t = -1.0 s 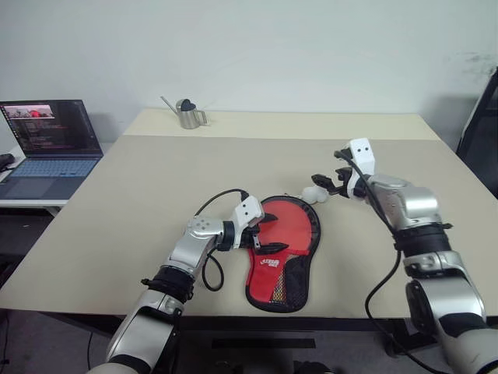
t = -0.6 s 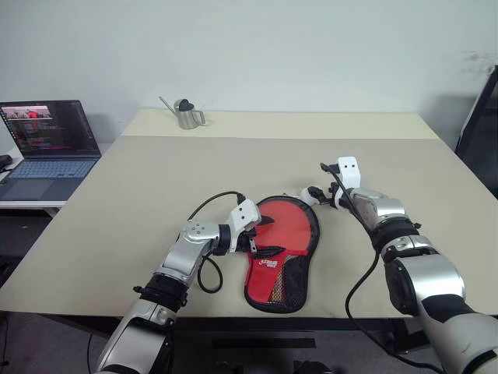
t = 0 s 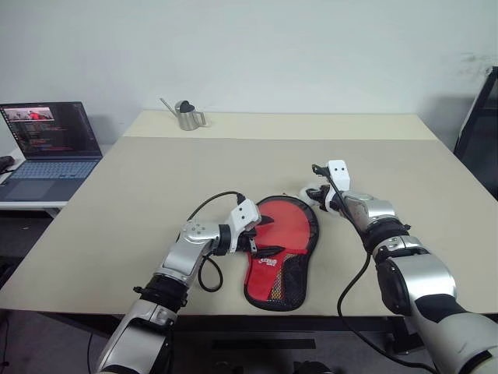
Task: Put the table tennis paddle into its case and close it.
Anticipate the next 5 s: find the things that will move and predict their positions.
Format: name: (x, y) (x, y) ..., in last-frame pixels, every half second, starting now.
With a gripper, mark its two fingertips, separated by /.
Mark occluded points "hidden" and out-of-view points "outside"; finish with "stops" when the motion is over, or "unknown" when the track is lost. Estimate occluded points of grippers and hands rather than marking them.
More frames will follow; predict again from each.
red and black paddle case: (281, 250) (282, 250) (288, 251) (292, 252) (292, 252) (295, 253) (297, 254) (300, 254) stops
white fluffy zipper charm: (311, 194) (321, 200) (342, 216) (362, 218) (378, 203) (367, 243) (352, 286) (340, 324) (322, 333) (303, 341) (312, 335)
left gripper: (286, 249)/(275, 221) (294, 245)/(284, 217) (299, 247)/(289, 218) (303, 249)/(293, 220) (303, 249)/(293, 220) (306, 249)/(295, 220) (309, 249)/(298, 221) (312, 249)/(302, 220) (314, 248)/(304, 220) (317, 247)/(306, 219) (295, 243)/(284, 216)
right gripper: (306, 192)/(310, 192) (315, 196)/(318, 198) (336, 212)/(340, 213) (357, 214)/(360, 214) (370, 198)/(374, 199) (358, 240)/(362, 239) (342, 285)/(347, 283) (332, 324)/(336, 317) (326, 333)/(330, 310) (320, 342)/(324, 304) (316, 300)/(325, 269)

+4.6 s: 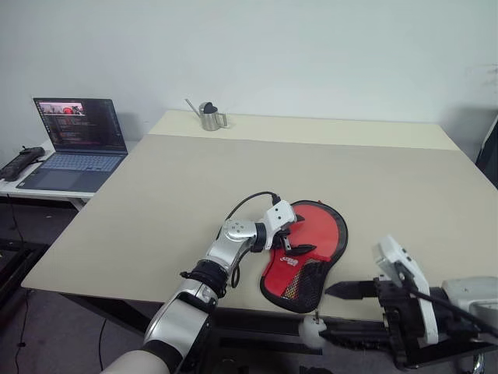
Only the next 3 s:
red and black paddle case: (304, 254) (301, 253) (297, 253) (294, 252) (289, 252) stops
white fluffy zipper charm: (313, 332) (312, 336) (310, 339) (309, 342) (305, 340) (299, 335) (297, 330)
left gripper: (317, 247)/(306, 219) (290, 242)/(278, 215) (263, 236)/(250, 211) (247, 234)/(233, 209) (247, 236)/(232, 211) (238, 213)/(218, 190) (225, 178)/(197, 159)
right gripper: (319, 333)/(324, 291) (316, 291)/(325, 263) (312, 249)/(325, 234) (310, 226)/(325, 220) (303, 228)/(318, 221) (307, 208)/(324, 200) (328, 182)/(348, 174)

